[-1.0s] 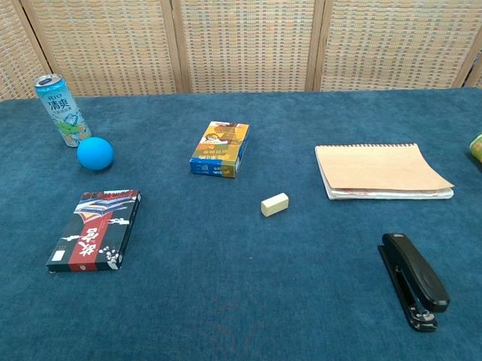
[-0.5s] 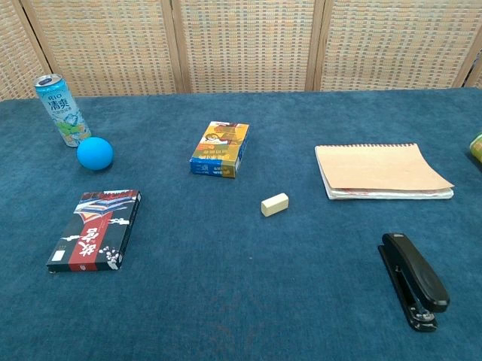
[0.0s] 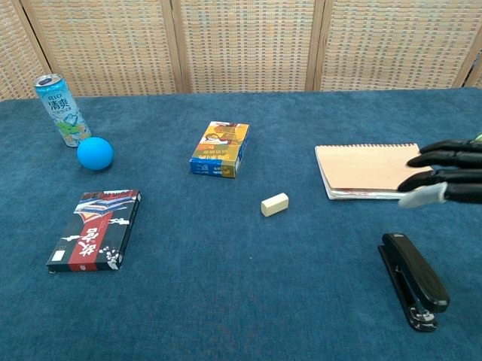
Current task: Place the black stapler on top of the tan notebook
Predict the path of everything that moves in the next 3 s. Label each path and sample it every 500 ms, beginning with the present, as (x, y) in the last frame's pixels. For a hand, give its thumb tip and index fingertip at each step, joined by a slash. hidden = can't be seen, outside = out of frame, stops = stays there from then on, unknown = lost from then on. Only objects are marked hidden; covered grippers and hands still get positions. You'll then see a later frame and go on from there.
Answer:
black stapler: (414, 281) (414, 281) (416, 271) (389, 179) (378, 135) (372, 153) (370, 159)
five-fingered robot hand: (480, 244)/(401, 203) (453, 289)/(369, 262) (435, 279)/(407, 272) (398, 185)/(380, 169) (381, 141)/(371, 123) (375, 158)/(360, 141) (388, 156)/(350, 99)

